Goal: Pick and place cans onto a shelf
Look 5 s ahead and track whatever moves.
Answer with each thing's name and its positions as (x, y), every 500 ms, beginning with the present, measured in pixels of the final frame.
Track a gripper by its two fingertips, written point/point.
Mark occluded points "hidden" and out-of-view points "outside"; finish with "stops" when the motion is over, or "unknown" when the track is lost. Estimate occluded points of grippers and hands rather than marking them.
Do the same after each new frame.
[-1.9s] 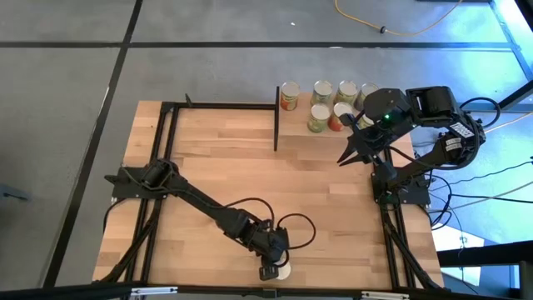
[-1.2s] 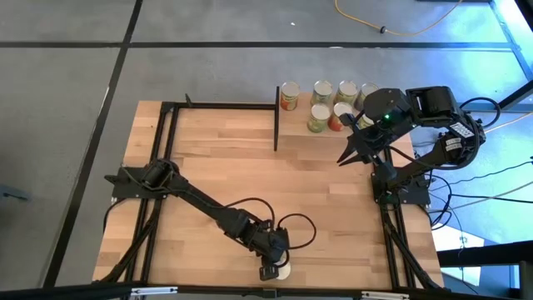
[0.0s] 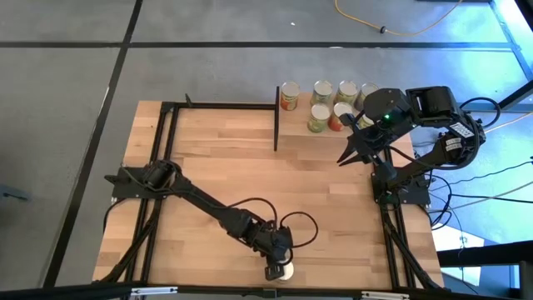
green-label can: (284, 268) (277, 252) (278, 235) (280, 196) (282, 157) (285, 131) (289, 125) stops
robot's left gripper: (281, 257)/(281, 257) (277, 243)/(277, 243) (277, 224)/(277, 224) (276, 182)/(276, 182) (280, 146)/(280, 146) (277, 112)/(277, 112) (287, 105)/(287, 105) stops
robot's right gripper: (340, 167)/(338, 164) (340, 167)/(338, 164) (343, 165)/(341, 163) (342, 164)/(341, 161) (341, 163)/(339, 160) (334, 149)/(332, 146) (331, 152)/(330, 149) (328, 155)/(327, 153) (331, 155)/(329, 152) stops

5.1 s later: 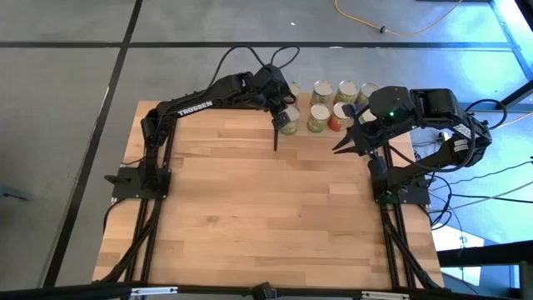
robot's left gripper: (286, 105)/(287, 107) (291, 104)/(291, 105) (285, 112)/(285, 112) (267, 139)/(267, 139) (249, 140)/(249, 140) (209, 143)/(209, 143) (183, 142)/(183, 142) (162, 139)/(162, 139) (170, 142)/(170, 142) (194, 158)/(194, 158) (202, 170)/(202, 170)
robot's right gripper: (334, 154)/(333, 151) (334, 154)/(333, 151) (341, 152)/(340, 149) (354, 150)/(353, 147) (366, 142)/(366, 141) (365, 141)/(365, 141) (347, 148)/(347, 147) (352, 148)/(352, 148) (344, 154)/(343, 153) (333, 162)/(333, 161) (329, 168)/(329, 168)

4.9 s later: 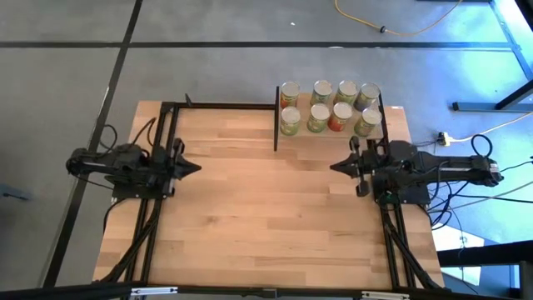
robot's left gripper: (201, 168)/(201, 168) (207, 174)/(207, 174) (210, 180)/(210, 180) stops
robot's right gripper: (330, 167)/(330, 167) (326, 171)/(326, 171) (325, 173)/(325, 173) (325, 173)/(325, 172) (325, 176)/(325, 175) (325, 181)/(325, 180) stops

